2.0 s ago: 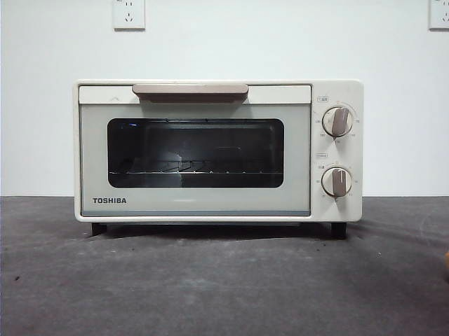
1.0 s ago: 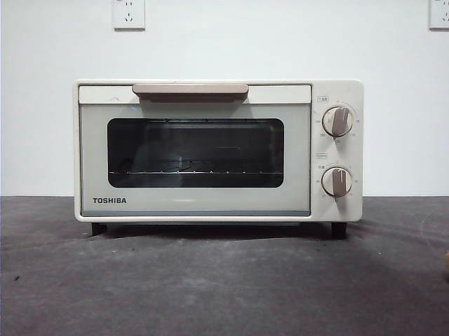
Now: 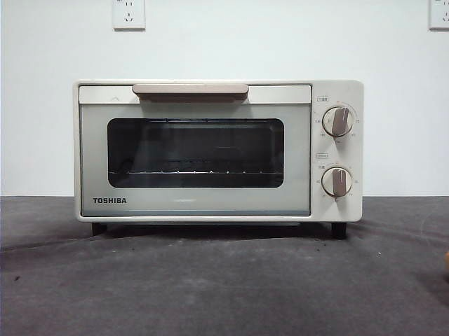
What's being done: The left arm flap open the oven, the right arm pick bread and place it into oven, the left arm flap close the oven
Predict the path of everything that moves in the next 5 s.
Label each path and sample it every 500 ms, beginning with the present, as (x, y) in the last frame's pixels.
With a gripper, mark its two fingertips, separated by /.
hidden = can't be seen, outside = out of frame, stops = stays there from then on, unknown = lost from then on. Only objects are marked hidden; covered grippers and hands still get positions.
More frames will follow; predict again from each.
golden bread loaf: (448, 261) (448, 261) (448, 261) (448, 261) (448, 261) (448, 261) hidden (446, 261) (446, 216) (440, 101) hidden
left gripper: outside outside outside (34, 4)/(37, 1) outside outside outside outside outside (116, 13)/(121, 8) (167, 52)/(172, 46)
right gripper: outside outside outside outside outside outside (441, 264)/(448, 266) (448, 255)/(448, 265) outside outside outside

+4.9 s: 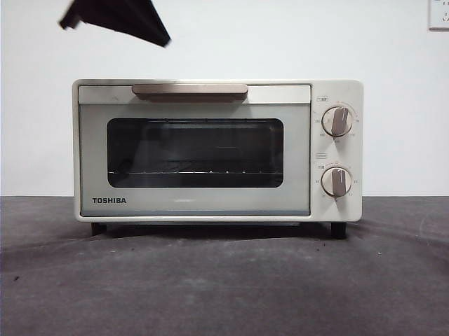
toaster oven door: (195, 150) (195, 150) (194, 149) (192, 150) (190, 153) (187, 166) (185, 205) (185, 237) stops
golden bread loaf: hidden hidden hidden hidden hidden hidden hidden hidden (395, 13) (266, 59) (221, 107)
left gripper: (164, 46)/(170, 40) (176, 74)/(181, 70) (185, 88)/(191, 84) (189, 95)/(195, 90) (182, 109)/(189, 103) (159, 142)/(167, 135) (147, 176)/(156, 168) (133, 121)/(142, 114) outside outside outside
right gripper: outside outside outside outside outside outside outside outside outside (236, 39)/(258, 64) (222, 85)/(241, 104)

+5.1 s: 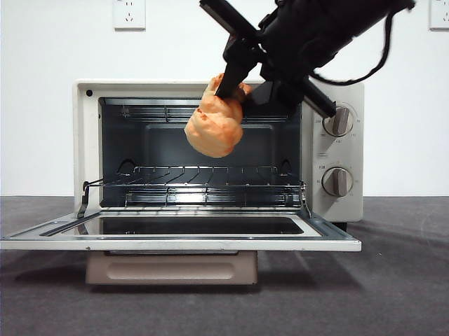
toaster oven door: (185, 237) (185, 237) (185, 237) (185, 237) (185, 237) (185, 237) (185, 237) (185, 237) (185, 234) (188, 174) (194, 149)
golden bread loaf: (217, 116) (231, 131) (239, 140) (254, 157) (257, 160) (257, 160) (257, 160) (257, 160) (258, 160) (258, 151) (255, 152)
left gripper: outside outside outside outside outside (29, 47)/(40, 39) (13, 157)/(22, 150) outside (1, 270)/(6, 265) (54, 191)/(60, 185) (93, 95)/(96, 92)
right gripper: (218, 97)/(237, 114) (232, 115)/(250, 127) (229, 121)/(261, 139) (217, 118)/(264, 146) (208, 69)/(263, 110) (318, 9)/(364, 19) outside outside outside outside outside

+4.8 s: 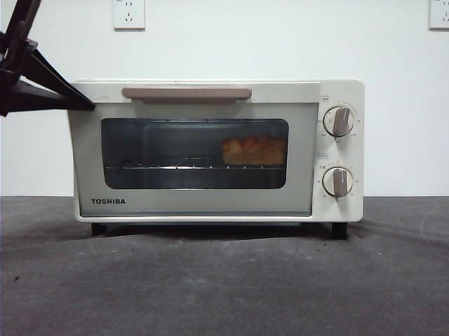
left gripper: (93, 109)/(95, 106) (94, 72)/(97, 69) outside outside outside outside outside outside outside outside outside

